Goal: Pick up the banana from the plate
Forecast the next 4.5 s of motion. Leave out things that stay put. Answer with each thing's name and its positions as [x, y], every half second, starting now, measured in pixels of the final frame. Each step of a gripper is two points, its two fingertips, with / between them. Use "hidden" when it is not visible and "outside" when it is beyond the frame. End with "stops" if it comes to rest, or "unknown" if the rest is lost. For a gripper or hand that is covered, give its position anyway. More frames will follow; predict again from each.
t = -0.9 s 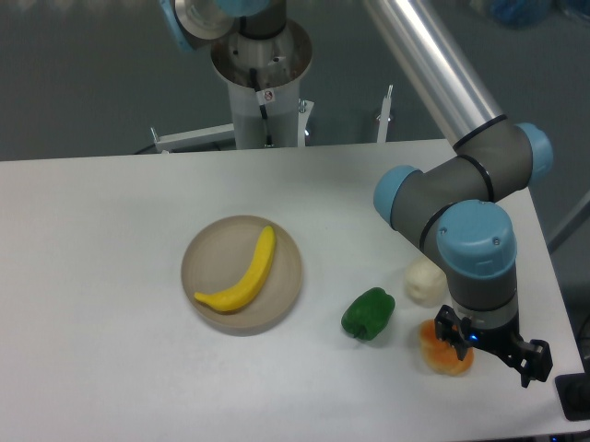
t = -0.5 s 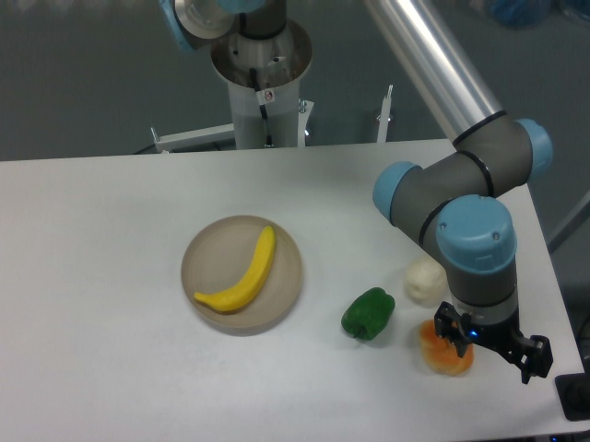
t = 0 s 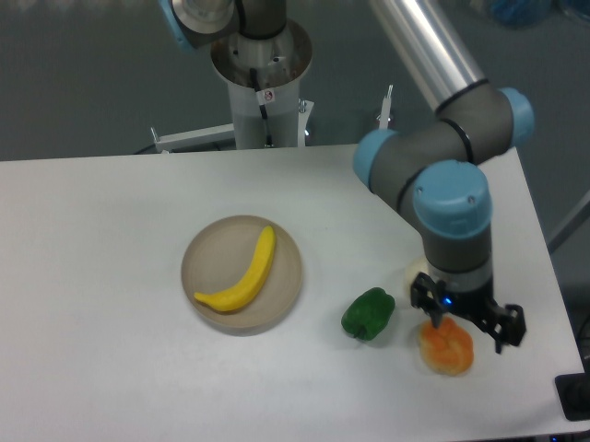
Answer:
yellow banana: [246, 277] [246, 277] [246, 277] [246, 277] [246, 277] [246, 277] [244, 277] [243, 279] [299, 293] [367, 290]
gripper: [500, 349]/[442, 326] [440, 298]/[384, 280] [360, 263]/[311, 246] [304, 269]/[257, 253] [281, 276]/[237, 258] [274, 276]/[233, 258] [261, 276]/[246, 269] [261, 278]/[248, 272] [316, 291]/[301, 285] [391, 289]/[375, 283]

